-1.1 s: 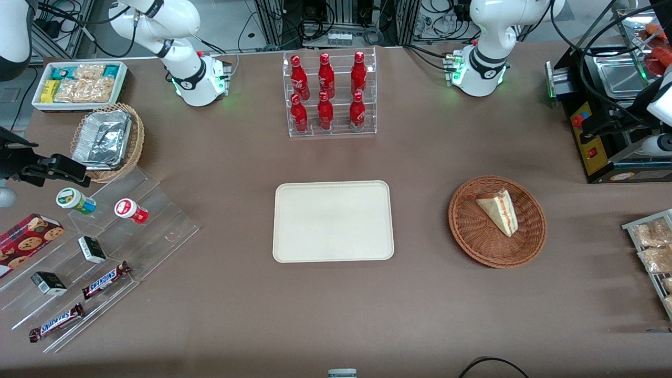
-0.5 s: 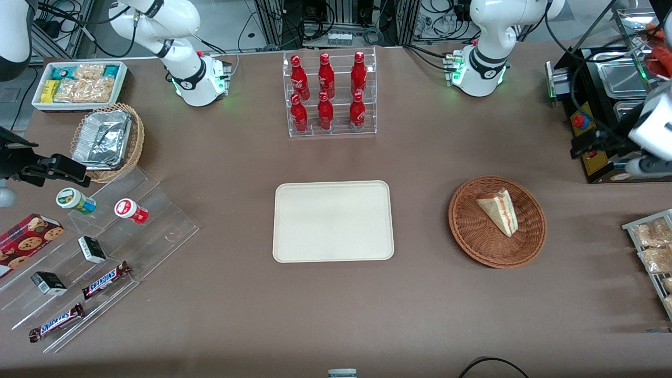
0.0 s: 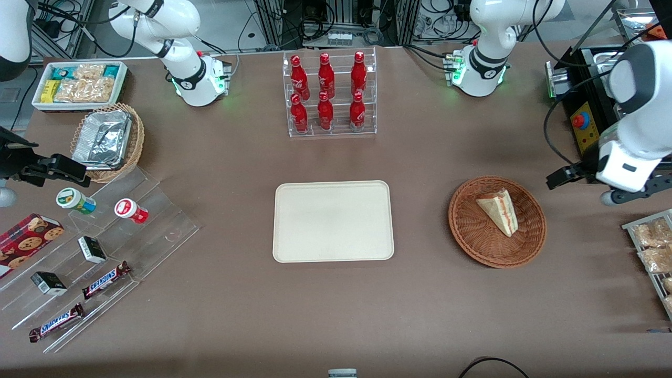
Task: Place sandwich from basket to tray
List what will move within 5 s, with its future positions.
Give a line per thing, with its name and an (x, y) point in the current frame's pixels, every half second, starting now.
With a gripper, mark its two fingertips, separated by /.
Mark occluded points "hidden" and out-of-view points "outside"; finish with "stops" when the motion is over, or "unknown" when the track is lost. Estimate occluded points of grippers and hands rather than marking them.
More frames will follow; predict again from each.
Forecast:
triangular sandwich: (500, 211) (500, 211) (500, 211) (500, 211) (500, 211) (500, 211) (493, 211) (455, 211) (402, 212) (370, 215) (361, 217)
gripper: (550, 185)/(583, 174) (522, 193)/(551, 180) (502, 201)/(529, 189) (493, 209)/(518, 197) (491, 210)/(510, 198) (494, 207)/(502, 202) (494, 200)/(500, 198) (451, 194)/(457, 193) (399, 196)/(405, 196) (370, 204)/(376, 204) (364, 207)/(369, 207)

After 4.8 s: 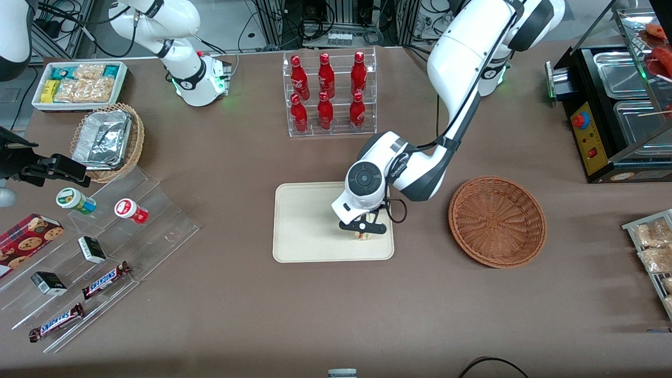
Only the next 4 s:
gripper: (366, 207)/(371, 207) (361, 207)/(366, 208) (356, 208)/(367, 209) (347, 208)/(374, 211) (349, 213)/(377, 214) (360, 222)/(388, 222) (403, 240)/(434, 237) (467, 242)/(502, 236) (537, 217)/(575, 211)

